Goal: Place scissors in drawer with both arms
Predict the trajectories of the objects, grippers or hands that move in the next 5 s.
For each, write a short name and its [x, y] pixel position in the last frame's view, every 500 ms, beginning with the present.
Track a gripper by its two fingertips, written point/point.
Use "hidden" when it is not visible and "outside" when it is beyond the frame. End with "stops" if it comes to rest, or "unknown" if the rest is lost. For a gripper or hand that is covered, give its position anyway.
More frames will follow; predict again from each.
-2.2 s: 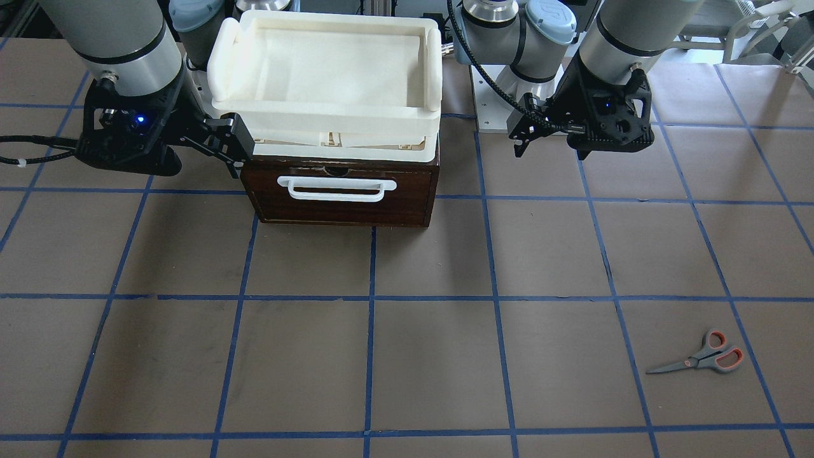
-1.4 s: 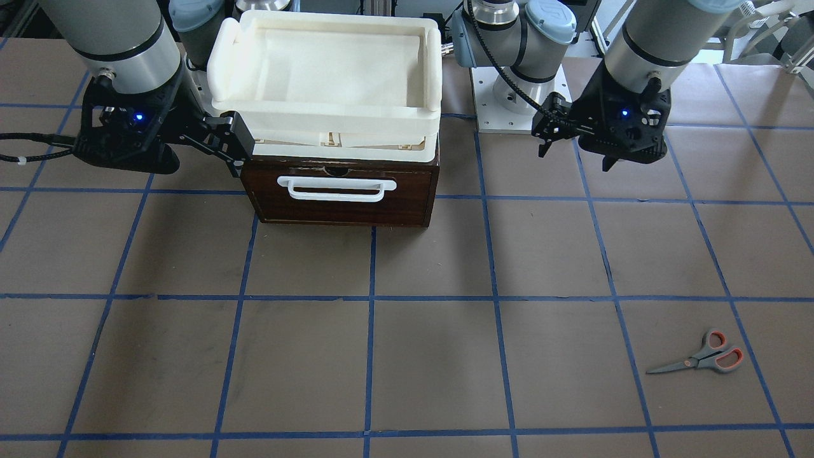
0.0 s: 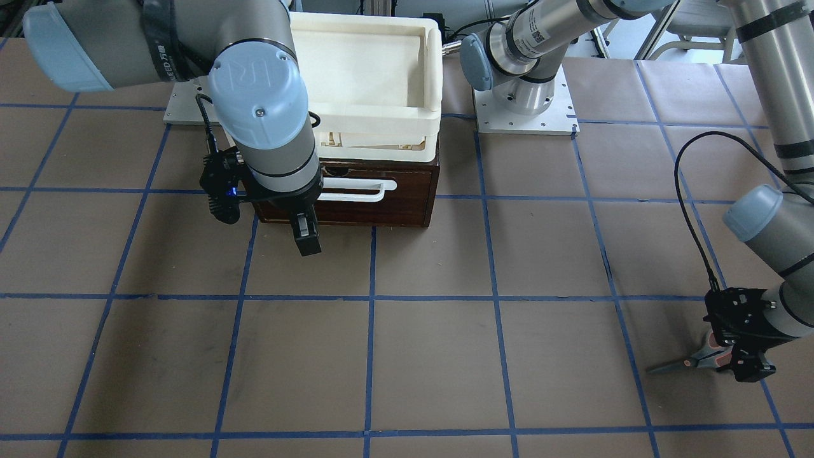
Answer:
grey and orange scissors: [705, 359] [705, 359] [705, 359] [705, 359] [704, 358] [704, 356] [703, 350] [693, 328] [631, 270] [568, 212] [550, 204]
robot's left gripper: [718, 367]/[705, 321] [715, 379]/[702, 335] [711, 379]/[698, 336] [705, 377]/[693, 336] [702, 373]/[692, 339] [699, 366]/[694, 346] [702, 363]/[697, 347] [697, 341]/[692, 323] [676, 290]/[672, 271] [560, 220]/[562, 202] [529, 211]/[532, 194]
robot's right gripper: [309, 237]/[300, 185] [333, 241]/[327, 191] [334, 240]/[331, 191] [335, 236]/[335, 187] [334, 232]/[335, 184] [332, 227]/[334, 180] [332, 227]/[334, 180] [332, 229]/[334, 183] [334, 237]/[335, 191] [337, 252]/[334, 206] [337, 265]/[332, 217]

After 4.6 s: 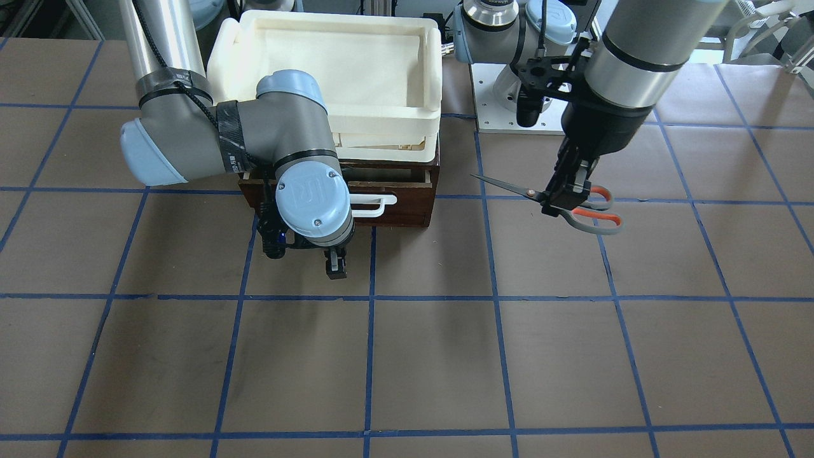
grey and orange scissors: [560, 204] [549, 204] [543, 205] [545, 206] [545, 204] [544, 202] [542, 200] [541, 198] [541, 198] [541, 198] [512, 196]
wooden drawer with white handle: [338, 169] [338, 176] [336, 183] [334, 191] [333, 197] [332, 204] [331, 210] [330, 216] [329, 222] stops
robot's left gripper: [550, 215]/[552, 197] [528, 212]/[532, 195] [531, 215]/[534, 198] [535, 217]/[537, 199] [536, 217]/[537, 199] [533, 215]/[535, 197] [530, 210]/[532, 193] [530, 210]/[532, 192] [530, 209]/[531, 191] [529, 208]/[531, 191] [521, 210]/[522, 192]
robot's right gripper: [337, 254]/[334, 207] [338, 267]/[333, 219] [338, 279]/[333, 231] [333, 287]/[327, 239] [334, 299]/[327, 250] [331, 309]/[323, 259] [327, 317]/[317, 267] [324, 324]/[315, 273] [322, 334]/[312, 283] [303, 327]/[289, 274] [250, 301]/[212, 255]

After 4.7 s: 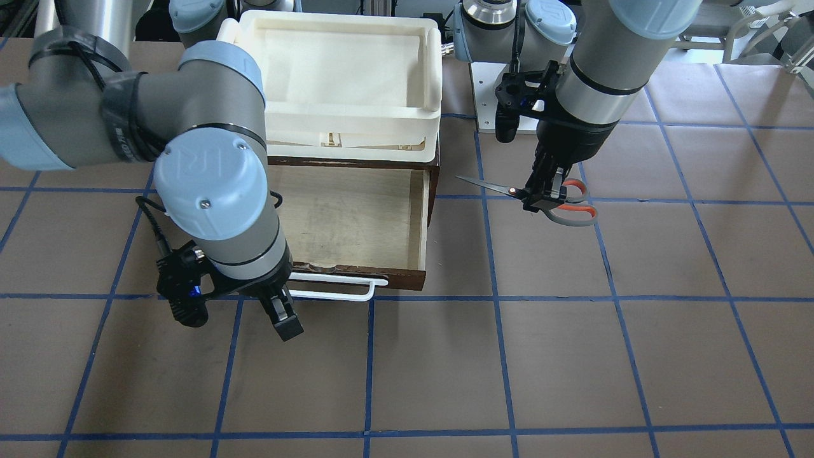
grey and orange scissors: [541, 198] [492, 194] [443, 190] [407, 194] [386, 206] [372, 214] [364, 218] [357, 221] stops
robot's left gripper: [528, 209]/[530, 191] [504, 207]/[505, 190] [437, 199]/[440, 182] [394, 201]/[398, 185] [374, 219]/[377, 202] [363, 224]/[365, 207] [351, 226]/[354, 210] [351, 229]/[353, 213] [352, 229]/[355, 213] [348, 235]/[353, 205] [346, 234]/[351, 199]
robot's right gripper: [288, 317]/[266, 266] [225, 282]/[176, 244] [236, 243]/[173, 226] [231, 227]/[162, 219] [204, 223]/[134, 214] [204, 217]/[135, 208] [206, 213]/[138, 204] stops

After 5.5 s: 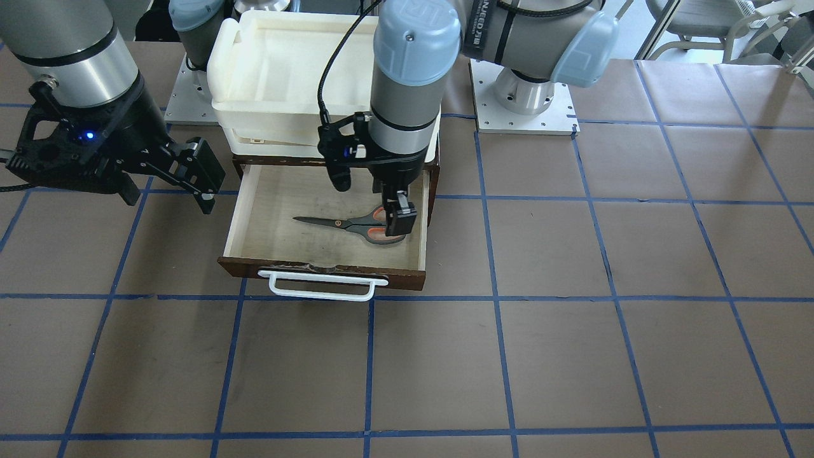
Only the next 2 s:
robot's left gripper: [388, 232]/[378, 193] [500, 236]/[453, 202] [560, 205]/[499, 192] [571, 172]/[509, 169] [581, 169]/[521, 166]
robot's right gripper: [210, 207]/[141, 198] [234, 200]/[165, 197] [239, 195]/[169, 195] [237, 188]/[167, 191] [235, 188]/[165, 190]

